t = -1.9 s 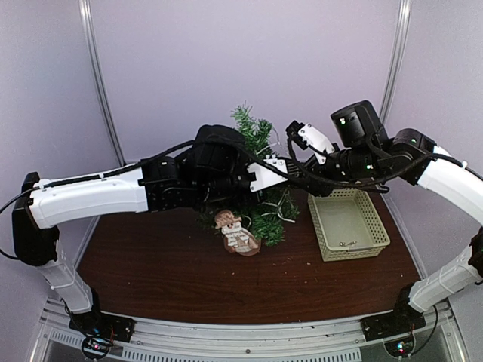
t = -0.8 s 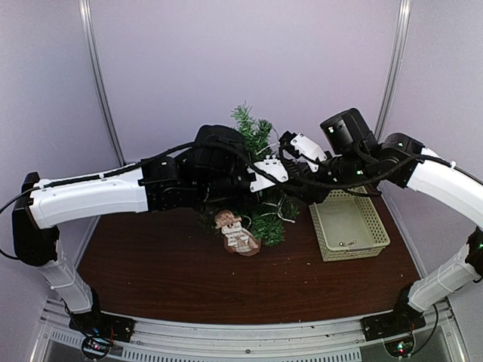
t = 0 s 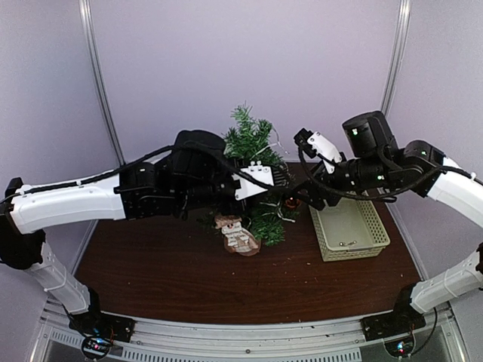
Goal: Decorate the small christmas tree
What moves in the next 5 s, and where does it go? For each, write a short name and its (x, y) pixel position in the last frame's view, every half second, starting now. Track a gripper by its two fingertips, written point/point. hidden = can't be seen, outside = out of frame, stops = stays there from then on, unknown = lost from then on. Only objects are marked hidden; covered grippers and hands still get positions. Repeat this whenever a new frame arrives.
shiny red bauble: (291, 198) (291, 198) (291, 198) (291, 198) (291, 198) (296, 198) (298, 198) (299, 198) (302, 195) (303, 194) (298, 200)
flat snowman ornament: (235, 232) (235, 232) (235, 232) (235, 232) (235, 232) (241, 232) (248, 231) (251, 230) (251, 230) (251, 230) (239, 230)
robot's left gripper: (260, 172)/(265, 193) (226, 173)/(237, 203) (168, 191)/(182, 197) (173, 227)/(184, 227) (202, 238)/(212, 238) (216, 243)/(224, 243) (229, 242)/(237, 241) (214, 228)/(223, 226) (202, 228)/(210, 229) (216, 226)/(220, 226) (217, 219)/(217, 219)
robot's right gripper: (293, 193)/(309, 175) (310, 173)/(323, 162) (327, 172)/(340, 176) (313, 191)/(324, 195) (302, 200)/(311, 203) (290, 207)/(298, 210) (286, 208)/(293, 210) (282, 216)/(290, 218) (298, 206)/(306, 209) (305, 198)/(313, 202) (306, 196)/(315, 200)

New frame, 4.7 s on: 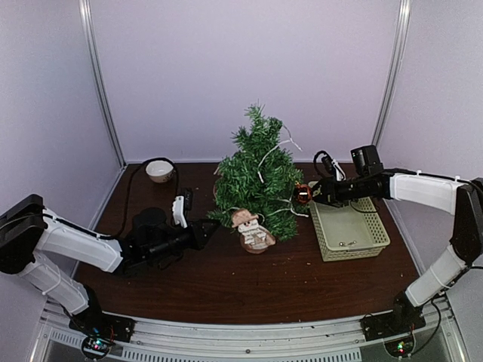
shiny red bauble: (303, 194) (294, 206) (287, 211) (267, 215) (254, 214) (246, 211) (238, 209) stops
flat snowman ornament: (251, 230) (229, 229) (220, 225) (209, 211) (205, 200) (204, 194) (203, 187) (205, 184) (210, 183) stops
pale green plastic basket: (347, 221) (347, 221) (347, 221) (347, 221) (347, 221) (347, 221) (347, 221) (347, 221) (347, 221) (346, 220) (342, 212)
gold berry sprig: (348, 244) (348, 244) (348, 244) (348, 244) (348, 244) (348, 244) (348, 244) (348, 244) (348, 244) (346, 242) (336, 231)
robot's left gripper: (218, 222)/(218, 222) (213, 213)/(213, 213) (215, 202)/(215, 202) (221, 195)/(221, 195) (235, 187)/(235, 187) (242, 185)/(242, 185) (227, 178)/(233, 178) (189, 165)/(202, 163) (177, 158)/(195, 157) stops
robot's right gripper: (306, 196)/(315, 199) (306, 195)/(315, 198) (306, 196)/(314, 199) (308, 197)/(315, 200) (308, 197)/(314, 199) (309, 194)/(316, 196) (319, 192)/(328, 194) (347, 196)/(360, 197) (350, 237)/(363, 236) (346, 250)/(357, 249) (334, 235)/(344, 235)

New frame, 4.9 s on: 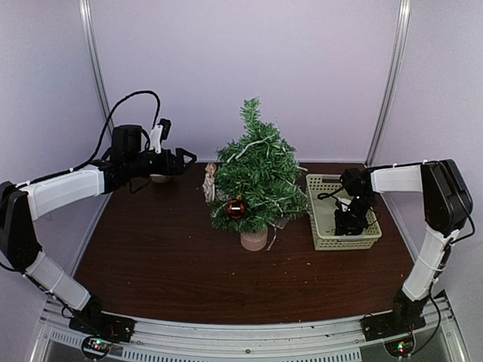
gold berry sprig: (337, 232) (335, 229) (334, 228) (333, 227) (337, 215) (333, 181) (304, 148) (275, 114) (263, 118) (258, 128) (257, 130)
robot's right gripper: (336, 237)/(345, 237) (334, 217)/(346, 219) (334, 225)/(344, 228) (332, 220)/(339, 223) (336, 215)/(337, 216) (350, 160)/(350, 160) (325, 112)/(325, 111) (276, 91)/(277, 91) (251, 107)/(252, 106) (257, 119)/(263, 113) (261, 117)/(279, 101)

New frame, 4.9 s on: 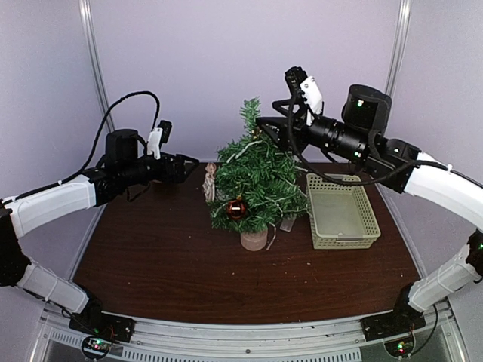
tiny pink hat ornament: (340, 235) (340, 235) (340, 235) (341, 234) (342, 230) (343, 225) (341, 219) (334, 225) (320, 249) (311, 266) (309, 265)
robot's left gripper: (178, 159)/(199, 163) (176, 161)/(197, 165) (175, 164)/(197, 167) (175, 168)/(197, 170) (173, 166)/(195, 168) (170, 159)/(192, 163) (177, 159)/(199, 177) (238, 196)/(241, 231) (298, 251)/(295, 263) (307, 257)/(302, 268) (303, 262)/(301, 265)
robot's right gripper: (257, 121)/(274, 105) (317, 121)/(338, 112) (348, 204)/(361, 202) (342, 225)/(353, 223) (338, 237)/(345, 237) (341, 226)/(342, 226) (343, 203)/(343, 203) (336, 204)/(336, 205) (319, 248)/(320, 248) (305, 258)/(305, 258) (302, 258)/(302, 258)

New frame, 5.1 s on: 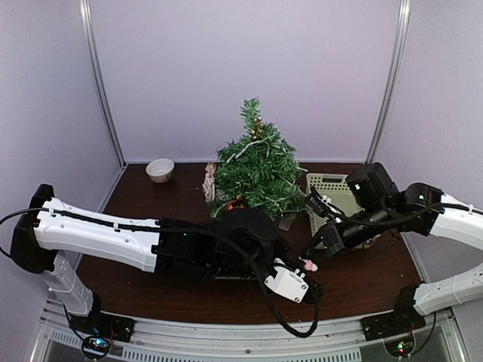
tiny pink hat ornament: (309, 265) (298, 247) (299, 212) (299, 201) (296, 201) (298, 194) (302, 178) (285, 178) (274, 187) (273, 195) (273, 195)
robot's left gripper: (302, 263)/(302, 263) (285, 238)/(285, 238) (292, 212)/(292, 212) (291, 202)/(291, 202) (290, 205)/(290, 205) (286, 201)/(288, 206) (256, 171)/(272, 203) (221, 160)/(245, 188) (218, 165)/(242, 192) (214, 162)/(238, 190) (173, 147)/(201, 158)
robot's right gripper: (302, 258)/(302, 258) (315, 224)/(323, 221) (313, 218)/(314, 207) (304, 210)/(303, 204) (300, 205)/(300, 202) (301, 202)/(301, 202) (310, 179)/(310, 179) (290, 177)/(290, 177) (278, 188)/(278, 188) (273, 185)/(283, 180) (304, 153)/(326, 144)

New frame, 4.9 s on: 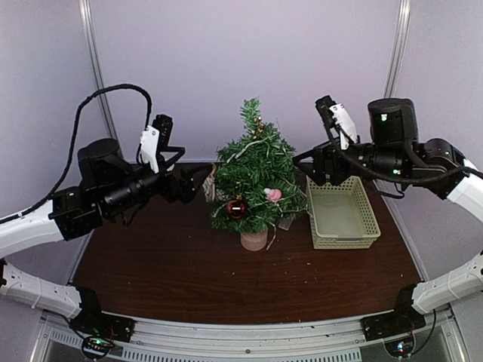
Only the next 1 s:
robot's left gripper: (184, 150)/(211, 166) (131, 170)/(157, 166) (134, 218)/(159, 213)
robot's right gripper: (294, 161)/(315, 151) (340, 164)/(363, 166) (339, 208)/(360, 211)

